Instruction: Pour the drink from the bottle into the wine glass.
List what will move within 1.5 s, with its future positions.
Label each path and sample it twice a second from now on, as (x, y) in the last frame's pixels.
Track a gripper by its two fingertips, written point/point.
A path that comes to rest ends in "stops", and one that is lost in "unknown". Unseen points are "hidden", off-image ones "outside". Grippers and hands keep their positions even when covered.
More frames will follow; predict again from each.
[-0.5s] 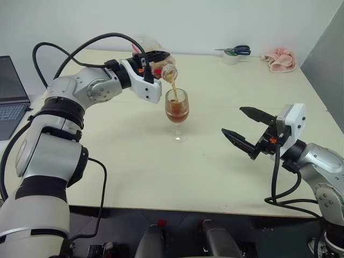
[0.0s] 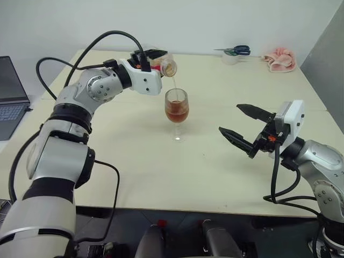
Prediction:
clear plastic drink bottle: (156, 60) (132, 83) (113, 107) (111, 107)
left gripper: (167, 52)/(147, 62) (141, 77)/(120, 77) (119, 97)/(100, 100) (118, 103)/(99, 105)
right gripper: (236, 105)/(219, 127) (209, 74)/(193, 103) (172, 87)/(159, 112) (173, 91)/(161, 115)

